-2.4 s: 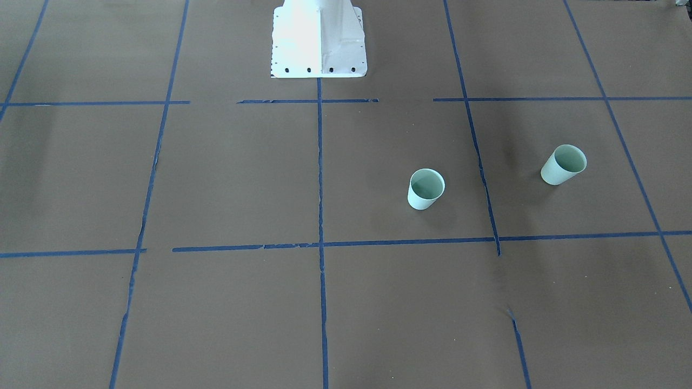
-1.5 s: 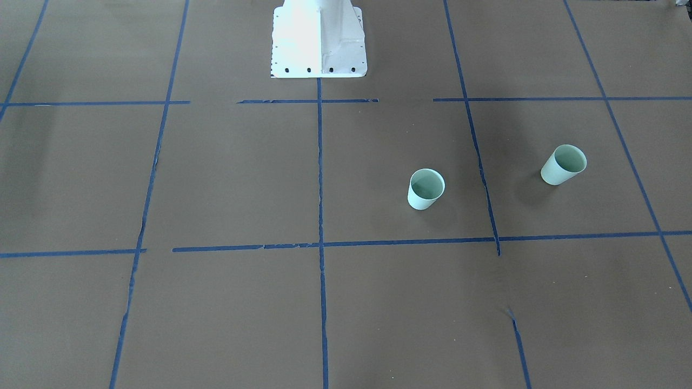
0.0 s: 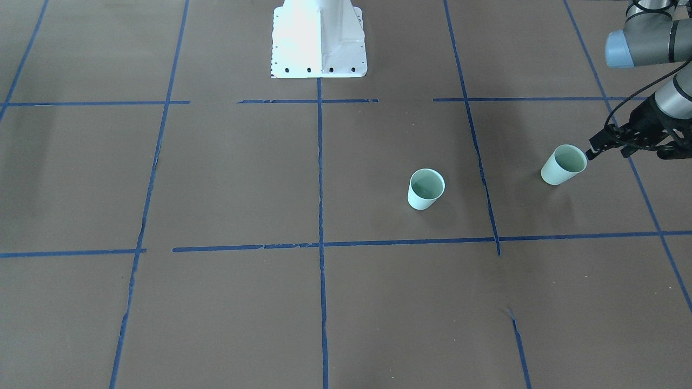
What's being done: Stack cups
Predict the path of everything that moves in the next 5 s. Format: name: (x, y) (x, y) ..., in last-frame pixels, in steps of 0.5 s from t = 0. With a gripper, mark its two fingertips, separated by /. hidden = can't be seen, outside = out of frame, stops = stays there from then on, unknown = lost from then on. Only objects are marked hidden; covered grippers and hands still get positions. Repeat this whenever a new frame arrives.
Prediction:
mint green cup: (563, 164) (563, 164) (563, 164) (563, 157) (562, 144) (554, 136) (515, 136) (449, 156) (435, 167) stops
robot's left gripper: (612, 155)/(580, 156) (598, 155)/(566, 155) (593, 160)/(561, 160) (580, 164)/(567, 164) (574, 150)/(573, 150) (578, 129)/(577, 129) (531, 132)/(530, 132) (457, 160)/(456, 160) (446, 168)/(445, 168) stops

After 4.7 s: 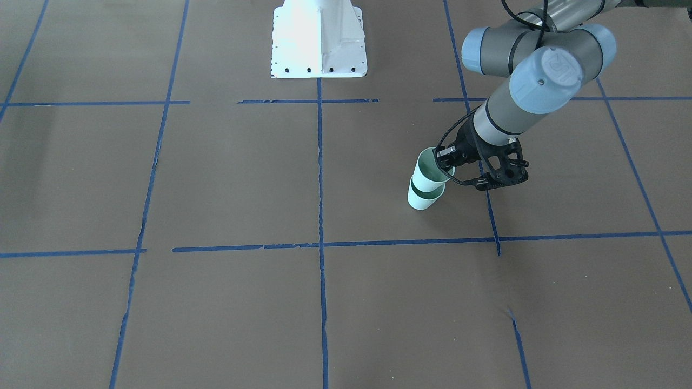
mint green cup: (432, 169) (432, 170) (432, 171) (430, 177) (428, 183) stops
robot's left gripper: (444, 170)/(443, 170) (444, 170)/(443, 170) (445, 171)/(443, 171) (458, 168)/(433, 172) (480, 170)/(441, 176) (584, 175)/(541, 178) outside/(676, 171) outside outside outside outside

